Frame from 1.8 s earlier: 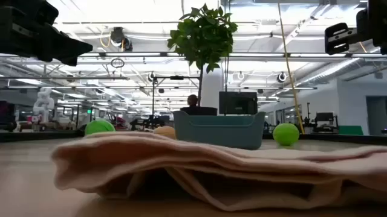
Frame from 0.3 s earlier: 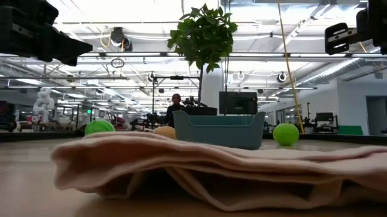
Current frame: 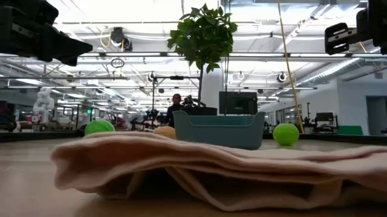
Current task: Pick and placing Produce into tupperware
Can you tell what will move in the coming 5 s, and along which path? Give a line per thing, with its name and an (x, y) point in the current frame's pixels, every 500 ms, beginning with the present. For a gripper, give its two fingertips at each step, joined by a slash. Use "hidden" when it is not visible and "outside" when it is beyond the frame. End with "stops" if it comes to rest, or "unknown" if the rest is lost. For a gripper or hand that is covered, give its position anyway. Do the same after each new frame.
robot's left gripper: (91, 48)/(91, 47) (91, 47)/(91, 47) (91, 47)/(91, 47) (91, 47)/(91, 47) (92, 46)/(91, 46) (93, 29)/(92, 29) (97, 36)/(97, 36) (100, 44)/(100, 44) (97, 42)/(97, 41) (99, 29)/(98, 29) (114, 10)/(114, 10)
robot's right gripper: outside outside outside outside outside outside (347, 3)/(347, 3) (327, 18)/(327, 18) (316, 31)/(316, 31) stops

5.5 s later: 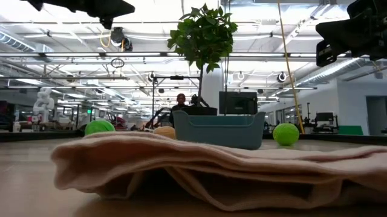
robot's left gripper: (135, 9)/(135, 9) (156, 13)/(156, 13) (150, 42)/(150, 42) (138, 62)/(137, 62) (124, 73)/(124, 73) (122, 63)/(122, 63) (120, 61)/(120, 61) (130, 61)/(120, 56) (140, 59)/(119, 50) (135, 86)/(107, 82) (128, 107)/(98, 104)

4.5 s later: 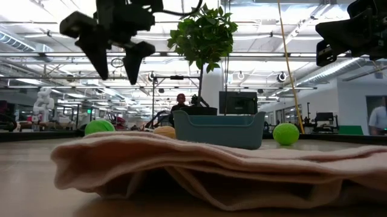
green toy pear: (100, 131) (100, 131) (100, 131) (100, 131) (100, 131) (100, 131) (100, 131) (101, 131) (103, 130) (115, 116) (121, 91)
robot's left gripper: (135, 86)/(107, 82) (128, 107)/(98, 104) (121, 123)/(90, 122) (127, 122)/(96, 122) (125, 126)/(95, 128) (121, 137)/(91, 141) (120, 139)/(89, 143) (116, 139)/(95, 143) (117, 138)/(95, 142) (124, 121)/(104, 123) (133, 100)/(116, 101)

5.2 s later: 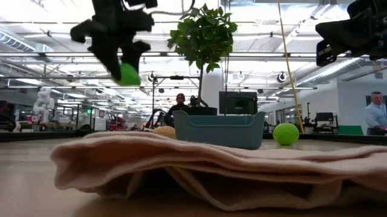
green toy pear: (126, 75) (123, 61) (141, 61) (168, 58) (186, 59) (204, 60) (209, 81) (205, 100) (211, 102) (214, 103) (212, 113)
robot's left gripper: (136, 82)/(121, 81) (129, 65)/(118, 62) (148, 68)/(139, 64) (177, 64)/(172, 58) (203, 61)/(198, 54) (210, 68)/(209, 60) (214, 86)/(214, 82) (212, 108)/(204, 111) (220, 105)/(214, 107) (221, 109)/(212, 112) (219, 118)/(210, 118)

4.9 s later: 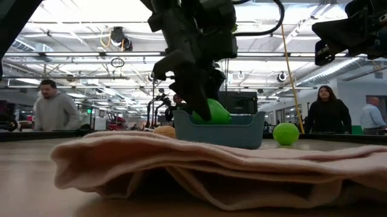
green toy pear: (212, 113) (211, 114) (211, 114) (200, 127) (199, 131) (201, 131) (203, 131) stops
blue plastic container: (218, 130) (218, 130) (218, 130) (214, 129) (211, 129) stops
robot's left gripper: (220, 118)/(210, 119) (219, 118)/(209, 119) (219, 118)/(211, 116) (212, 131)/(202, 132) (212, 137)/(202, 139) (215, 136)/(204, 138) (220, 117)/(207, 119) (198, 92)/(198, 92) (194, 71)/(194, 71) (176, 81)/(176, 81) (162, 104)/(162, 104)
robot's right gripper: (312, 30)/(312, 30) (312, 30)/(312, 30) (312, 30)/(312, 30) (312, 30)/(312, 30) (312, 30)/(312, 30) (312, 30)/(312, 30) (312, 30)/(312, 30) (312, 32)/(312, 32) (311, 33)/(311, 33) (310, 31)/(310, 31) (305, 40)/(305, 40)

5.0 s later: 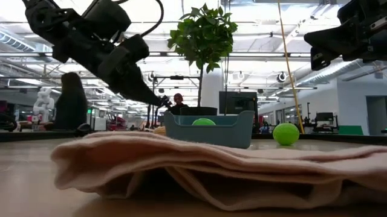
bumpy lime-green toy fruit: (286, 134) (286, 134) (286, 134) (286, 134) (285, 134) (281, 134) (278, 134) (275, 134) stops
robot's left gripper: (162, 104)/(162, 104) (158, 124)/(158, 124) (164, 121)/(164, 121) (166, 118)/(166, 118) (167, 117)/(167, 117) (167, 116)/(167, 116) stops
robot's right gripper: (305, 40)/(305, 40) (294, 58)/(294, 58) (287, 81)/(287, 81) (281, 94)/(281, 94) (267, 110)/(267, 110) (258, 118)/(258, 118) (254, 118)/(254, 118) stops

